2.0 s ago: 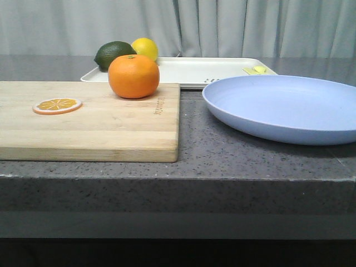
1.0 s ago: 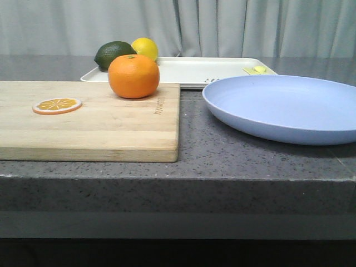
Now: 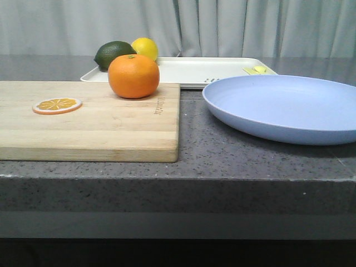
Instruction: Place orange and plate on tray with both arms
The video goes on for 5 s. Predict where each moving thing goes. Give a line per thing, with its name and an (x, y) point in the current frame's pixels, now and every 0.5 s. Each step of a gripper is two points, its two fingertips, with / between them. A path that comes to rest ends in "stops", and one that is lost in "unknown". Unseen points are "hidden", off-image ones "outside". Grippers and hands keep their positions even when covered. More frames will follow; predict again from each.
whole orange: (133, 76) (133, 76) (133, 76) (133, 76) (141, 68) (153, 53) (203, 38) (262, 69) (295, 92) stops
left black gripper: outside outside outside (98, 28)/(155, 36) (109, 33)/(164, 42) (127, 41)/(181, 53) (181, 42)/(235, 54) (237, 69)/(296, 85) (263, 57)/(330, 71) (255, 6)/(332, 10) outside

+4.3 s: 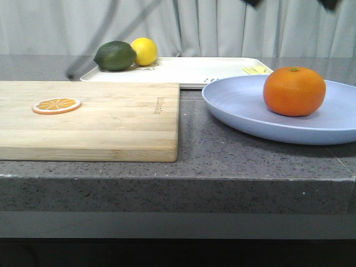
whole orange: (295, 92) (295, 92) (295, 92) (295, 92) (295, 92) (295, 92) (294, 91) (289, 85) (263, 50) (241, 51) (218, 52)
light blue plate: (293, 110) (293, 110) (293, 110) (293, 110) (293, 110) (293, 110) (292, 109) (288, 103) (264, 65) (240, 64) (216, 63)
right black gripper: outside outside outside outside outside outside (353, 104)/(355, 124) (353, 100)/(355, 115) (325, 67)/(331, 79) (295, 66)/(301, 77) (266, 65)/(270, 74)

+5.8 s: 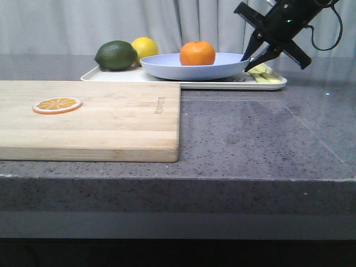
right black gripper: (241, 61)/(245, 72) (234, 43)/(253, 57) outside outside outside outside outside outside outside outside outside

